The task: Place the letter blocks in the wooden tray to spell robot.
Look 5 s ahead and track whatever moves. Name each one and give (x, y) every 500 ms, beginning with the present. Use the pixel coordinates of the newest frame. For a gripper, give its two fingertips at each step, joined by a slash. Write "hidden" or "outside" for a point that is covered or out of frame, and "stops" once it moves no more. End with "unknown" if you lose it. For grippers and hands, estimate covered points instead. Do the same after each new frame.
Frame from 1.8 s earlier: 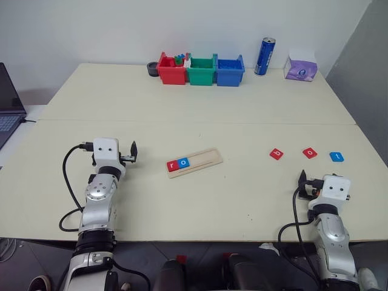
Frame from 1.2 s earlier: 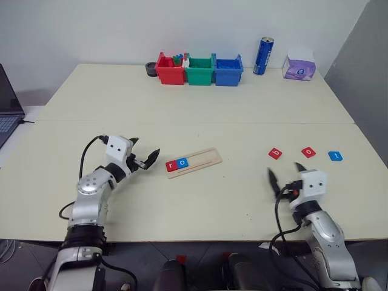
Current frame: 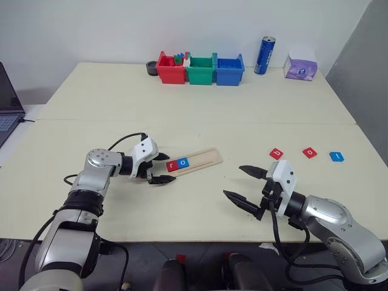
wooden tray: (195, 163) (195, 162) (201, 171) (213, 185) (215, 189) stops
red letter r block: (173, 165) (173, 164) (178, 170) (189, 181) (191, 184) stops
blue letter o block: (183, 162) (184, 162) (189, 170) (200, 182) (203, 185) stops
red letter b block: (276, 154) (276, 154) (276, 154) (276, 154) (276, 154) (276, 154) (276, 154) (276, 154) (276, 154) (276, 154) (273, 172)
left gripper: (176, 178)/(170, 158) (179, 175)/(173, 156) (181, 183)/(179, 163) (191, 195)/(192, 173) (192, 198)/(195, 174) (183, 194)/(184, 170) (191, 186)/(190, 161) (218, 165)/(210, 141) (226, 165)/(218, 140) (228, 168)/(220, 142) (231, 176)/(226, 149)
right gripper: (223, 190)/(239, 167) (221, 192)/(236, 168) (229, 198)/(244, 172) (244, 208)/(258, 181) (247, 206)/(261, 180) (260, 192)/(275, 170) (264, 163)/(284, 150) (266, 152)/(287, 142) (264, 158)/(284, 145) (269, 158)/(282, 149) (268, 175)/(279, 171)

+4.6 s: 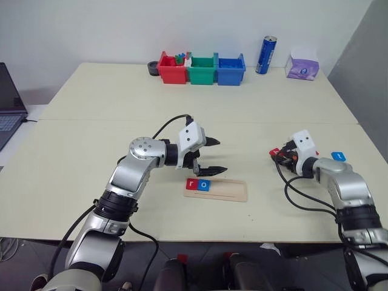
red letter b block: (276, 154) (273, 177) (276, 190) (276, 190) (276, 190) (276, 190) (254, 179) (215, 186) stops
left gripper: (228, 169)/(221, 143) (232, 178)/(227, 150) (237, 190)/(236, 159) (233, 189)/(231, 159) (235, 189)/(232, 159) (235, 190)/(233, 159) (201, 184)/(199, 156) (186, 187)/(186, 159) (186, 188)/(186, 160) stops
right gripper: (271, 157)/(281, 150) (267, 180)/(278, 176) (269, 191)/(283, 189) (252, 161)/(280, 158) (267, 201)/(278, 179) (270, 199)/(275, 180) (250, 185)/(255, 172) (212, 192)/(215, 179) (212, 192)/(215, 179) (211, 192)/(215, 177) (212, 193)/(217, 175)

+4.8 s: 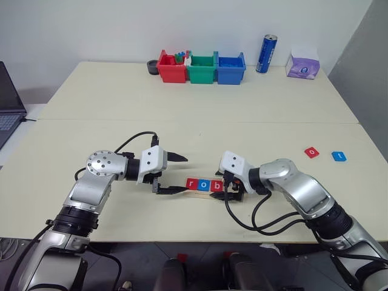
red letter o block: (310, 153) (310, 153) (310, 153) (310, 153) (310, 153) (310, 153) (310, 153) (311, 153) (308, 157) (296, 170) (284, 183)
left gripper: (189, 189)/(189, 160) (189, 189)/(189, 160) (190, 189)/(190, 161) (194, 186)/(193, 158) (205, 180)/(201, 151) (215, 173)/(209, 145) (247, 159)/(238, 132) (258, 156)/(247, 129) (256, 160)/(246, 132) (250, 170)/(243, 141) (245, 179)/(241, 149)
right gripper: (209, 195)/(215, 173) (216, 191)/(220, 178) (223, 188)/(225, 182) (230, 181)/(234, 177) (243, 168)/(252, 160) (256, 154)/(271, 142) (289, 150)/(313, 142) (296, 146)/(319, 139) (294, 157)/(314, 151) (286, 171)/(302, 165) (277, 186)/(290, 180)

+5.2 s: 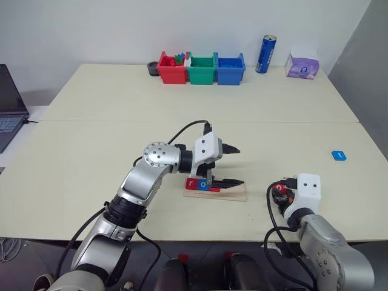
red letter o block: (279, 189) (278, 188) (276, 187) (279, 189) (270, 186) (256, 185) (229, 186) (228, 187) stops
left gripper: (245, 182)/(241, 152) (239, 181)/(234, 151) (233, 179)/(227, 151) (228, 179)/(222, 152) (208, 185)/(206, 157) (190, 192)/(192, 163) (186, 192)/(187, 163) (185, 191)/(186, 163) (185, 190)/(185, 162) (182, 190)/(182, 163) (182, 190)/(181, 163)
right gripper: (273, 190)/(286, 186) (269, 194)/(283, 182) (266, 197)/(281, 178) (272, 196)/(281, 175) (267, 193)/(273, 177) (257, 192)/(260, 179) (229, 193)/(232, 179) (229, 194)/(232, 180) (227, 197)/(231, 175) (229, 196)/(232, 188) (229, 196)/(231, 193)

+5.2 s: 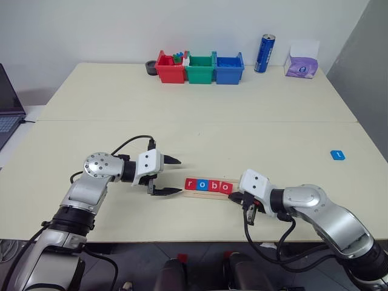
blue letter t block: (337, 156) (337, 156) (337, 156) (337, 156) (337, 156) (337, 156) (337, 156) (337, 156) (331, 160) (323, 165) (274, 183)
left gripper: (182, 190)/(182, 162) (182, 190)/(182, 162) (184, 189)/(183, 162) (184, 189)/(184, 162) (188, 186)/(187, 159) (194, 183)/(192, 156) (252, 160)/(240, 134) (271, 160)/(259, 132) (265, 162)/(255, 134) (257, 163)/(249, 136) (233, 178)/(229, 149)
right gripper: (228, 196)/(230, 194) (227, 193)/(230, 191) (233, 187)/(235, 184) (232, 186)/(234, 184) (239, 179)/(243, 175) (255, 164)/(262, 156) (313, 147)/(339, 142) (326, 139)/(352, 138) (320, 155)/(340, 152) (315, 164)/(331, 162) (267, 184)/(280, 180)

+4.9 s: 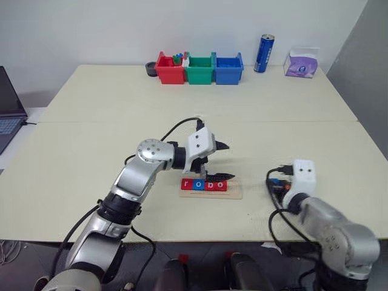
blue letter t block: (275, 182) (269, 184) (269, 185) (269, 185) (269, 185) (241, 184) (235, 187) stops
left gripper: (235, 176)/(230, 147) (226, 187)/(224, 158) (226, 186)/(222, 157) (226, 186)/(223, 157) (223, 187)/(220, 159) (199, 186)/(197, 158) (201, 186)/(198, 158) stops
right gripper: (269, 184)/(281, 180) (262, 184)/(276, 181) (249, 161)/(272, 154) (259, 194)/(269, 172) (266, 192)/(269, 178) (239, 190)/(243, 177) (232, 193)/(235, 179) (233, 193)/(235, 179) (234, 192)/(237, 179) (240, 190)/(244, 177) (241, 190)/(242, 188)

